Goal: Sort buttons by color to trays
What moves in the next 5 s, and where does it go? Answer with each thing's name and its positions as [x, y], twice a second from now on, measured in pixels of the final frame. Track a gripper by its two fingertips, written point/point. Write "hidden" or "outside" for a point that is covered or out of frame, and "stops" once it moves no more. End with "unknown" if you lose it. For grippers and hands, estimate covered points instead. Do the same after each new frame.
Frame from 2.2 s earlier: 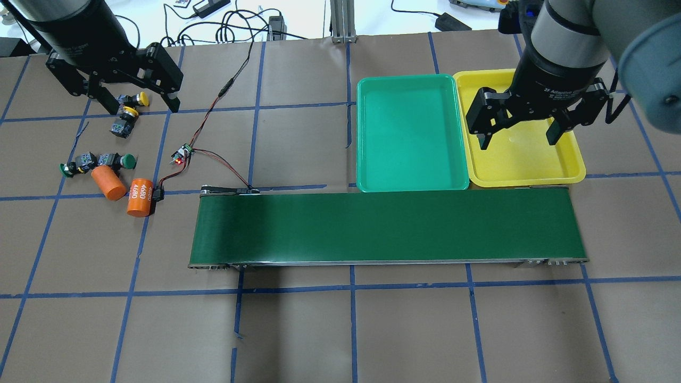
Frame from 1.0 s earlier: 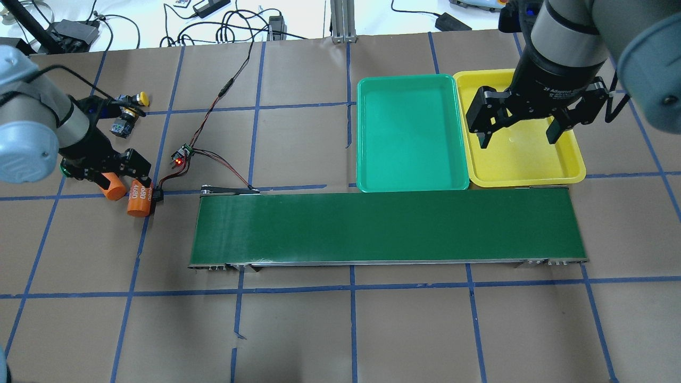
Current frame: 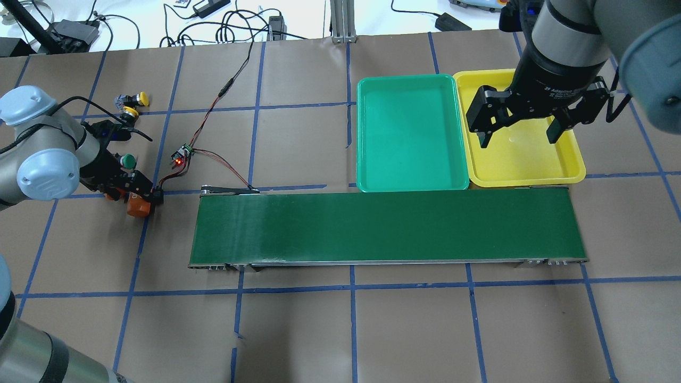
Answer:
orange cylinder labelled 4680: [139, 197] [134, 197] [175, 206] [221, 216] [241, 220] [254, 223] [263, 224] [272, 225] [280, 226] [289, 225] [298, 224]
robot's left gripper: [125, 199]/[153, 200] [126, 195]/[144, 196] [164, 196]/[179, 205] [225, 213]/[234, 229] [231, 207]/[242, 230] [175, 179]/[192, 207] [108, 155]/[122, 179] [94, 168]/[121, 176] [85, 176]/[119, 170] [93, 182]/[126, 175] [99, 188]/[120, 183]
robot's right gripper: [485, 142]/[547, 138] [485, 141]/[547, 138] [485, 142]/[548, 139] [485, 143]/[548, 140] [486, 144]/[548, 141] [486, 144]/[549, 141] [486, 144]/[549, 141] [486, 144]/[549, 141] [486, 145]/[548, 142] [486, 150]/[549, 147] [486, 155]/[549, 152]

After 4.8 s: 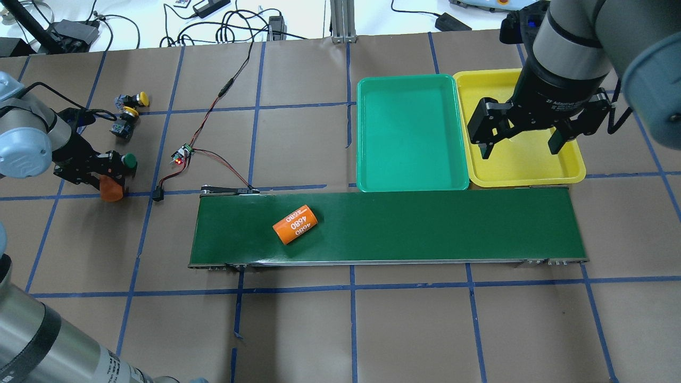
orange cylinder labelled 4680: [295, 224] [302, 224] [311, 224] [318, 224] [326, 223] [332, 223] [343, 223] [351, 223] [359, 223] [365, 223] [375, 222]
plain orange cylinder: [110, 184] [112, 178] [184, 171] [225, 195] [237, 224] [241, 224] [253, 221] [262, 219] [269, 219] [276, 219] [286, 219]
robot's left gripper: [101, 187]/[124, 182] [103, 184]/[123, 177] [174, 178]/[194, 167] [221, 215]/[238, 200] [222, 229]/[242, 212] [184, 205]/[221, 178] [84, 170]/[126, 152] [82, 155]/[120, 145] [95, 156]/[130, 151] [98, 158]/[132, 155] [100, 162]/[132, 161]

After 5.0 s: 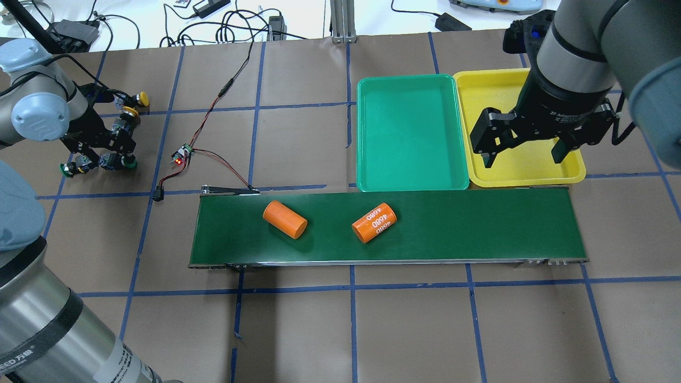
orange cylinder labelled 4680: [375, 222] [382, 222] [391, 222] [399, 222] [407, 221] [415, 221] [424, 221] [431, 221] [441, 220] [449, 220] [458, 220]
plain orange cylinder: [285, 219] [293, 219] [301, 219] [309, 219] [317, 219] [325, 219] [334, 219] [341, 219] [350, 218] [357, 218] [368, 218]
green push button: [118, 162] [122, 161] [135, 156] [176, 182] [225, 216] [236, 213] [244, 210] [250, 210] [260, 210] [267, 210] [276, 209]
robot's left gripper: [99, 162]/[132, 161] [108, 161]/[134, 162] [117, 154]/[145, 153] [179, 193]/[211, 188] [214, 223]/[247, 218] [205, 201]/[244, 193] [127, 165]/[167, 152] [51, 166]/[88, 148] [54, 172]/[88, 155] [60, 176]/[92, 159] [62, 175]/[81, 167]
robot's right gripper: [488, 161]/[552, 158] [489, 171]/[553, 167] [490, 178]/[553, 175] [492, 175]/[555, 172] [493, 164]/[556, 163] [493, 149]/[555, 148] [493, 147]/[555, 146] [501, 138]/[564, 139] [502, 147]/[564, 148] [501, 155]/[561, 156] [500, 156]/[559, 157]

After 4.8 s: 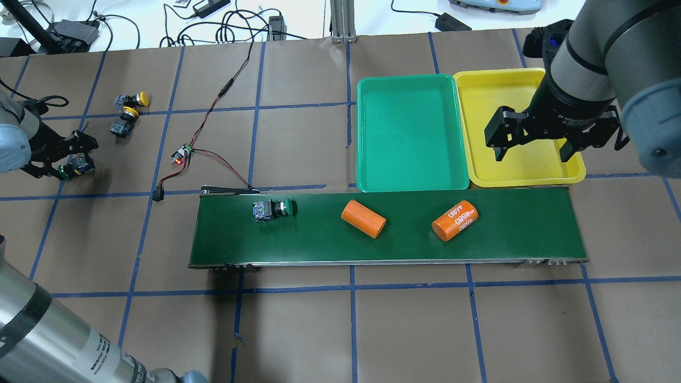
orange cylinder labelled 4680: [454, 220] [464, 220] [474, 220] [483, 219] [491, 219] [499, 217] [505, 215] [514, 214] [521, 214] [529, 214] [536, 213]
plain orange cylinder: [364, 218] [374, 218] [383, 218] [391, 218] [400, 218] [408, 218] [417, 218] [425, 217] [433, 218] [439, 221] [444, 223]
green push button: [272, 210] [282, 209] [291, 209] [299, 209] [308, 209] [316, 209] [324, 209] [333, 209] [340, 208] [347, 207] [354, 207]
robot's left gripper: [62, 178]/[91, 164] [63, 169]/[71, 166] [55, 165]/[65, 161] [44, 153]/[72, 140] [46, 156]/[80, 139] [64, 158]/[96, 141] stops
robot's right gripper: [500, 156]/[559, 157] [496, 154]/[553, 154] [475, 162]/[529, 162] [464, 164]/[516, 163] [484, 169]/[538, 166] [486, 169]/[540, 166] [486, 169]/[540, 166] [487, 166]/[542, 166] [488, 161]/[543, 169] [492, 155]/[546, 173] [492, 150]/[542, 175]

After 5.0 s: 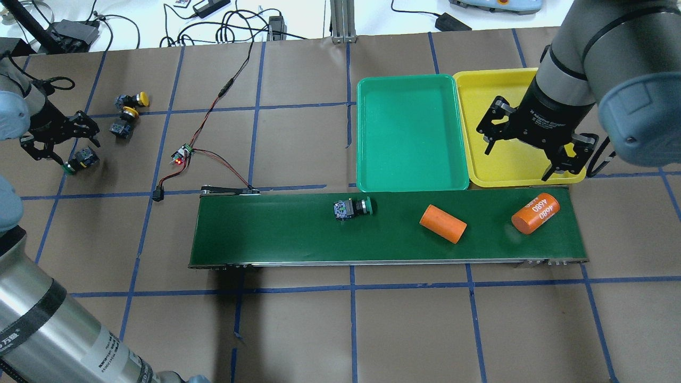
orange cylinder labelled 4680: [535, 213] [543, 212] [549, 209] [554, 207] [559, 206] [575, 205] [599, 207] [613, 209] hidden hidden hidden
plain orange cylinder: [443, 223] [453, 221] [462, 221] [470, 221] [476, 221] [487, 220] [494, 220] [502, 220] [509, 220] [511, 220] hidden
green push button: [353, 207] [362, 207] [370, 207] [377, 207] [383, 207] [394, 207] [401, 207] [408, 206] [414, 206] [421, 206] [430, 206]
green push button: [81, 161] [81, 161] [80, 161] [79, 160] [78, 160] [80, 160] [91, 157] [121, 166] [180, 192] [212, 205] [246, 216]
robot's left gripper: [63, 162]/[97, 146] [60, 163]/[95, 147] [59, 167]/[93, 151] [53, 166]/[88, 150] [56, 168]/[90, 152] [59, 170]/[90, 155] [60, 159]/[90, 147] [105, 166]/[141, 159] [174, 199]/[210, 197] [217, 217]/[250, 217] [197, 191]/[237, 188]
robot's right gripper: [492, 151]/[543, 175] [492, 150]/[541, 177] [492, 148]/[541, 176] [492, 150]/[541, 178] [490, 154]/[538, 183] [485, 160]/[529, 192] [482, 167]/[524, 200] [469, 173]/[504, 210] [447, 196]/[477, 231] [436, 195]/[464, 229] [432, 196]/[458, 229]

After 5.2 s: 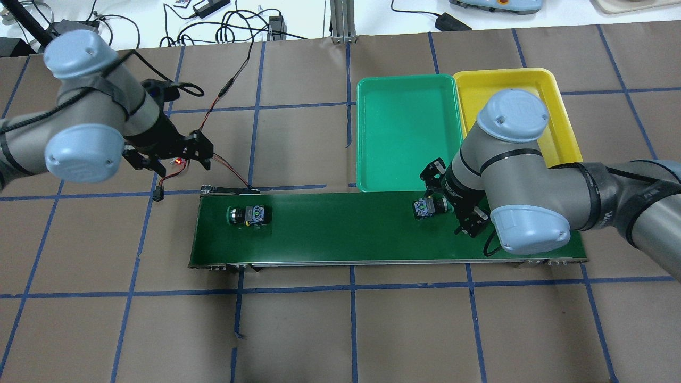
plain orange cylinder: hidden [543, 223] [548, 225] [556, 225] [564, 224] [571, 224] [583, 225] [616, 228] [640, 237] [657, 249] [674, 262]
green push button: [433, 206] [442, 212] [448, 215] [442, 187] [437, 158] [435, 147] stops
green push button: [249, 216] [258, 217] [266, 216] [274, 216] [283, 215] [290, 215] [297, 215] [307, 215] [316, 215] [325, 214] [333, 214]
yellow push button: hidden [124, 121] [124, 121] [124, 121] [124, 120] [139, 129] [169, 152] [222, 198] [250, 219] [260, 219] [270, 220]
robot's left gripper: [160, 169]/[200, 162] [106, 119]/[140, 121] [107, 115]/[136, 119] [115, 120]/[143, 125] [121, 125]/[135, 127] [135, 129]/[150, 130] [191, 176]/[209, 173] [230, 212]/[249, 210] [221, 204]/[255, 201] [152, 135]/[192, 127] [109, 87]/[144, 77]
robot's right gripper: [431, 195]/[458, 228] [431, 201]/[458, 233] [439, 206]/[452, 223] [445, 191]/[445, 192] [438, 143]/[438, 143] [444, 125]/[451, 130] [452, 139]/[488, 165] [461, 177]/[500, 207] [481, 173]/[519, 206] [491, 163]/[529, 199] [490, 165]/[527, 200]

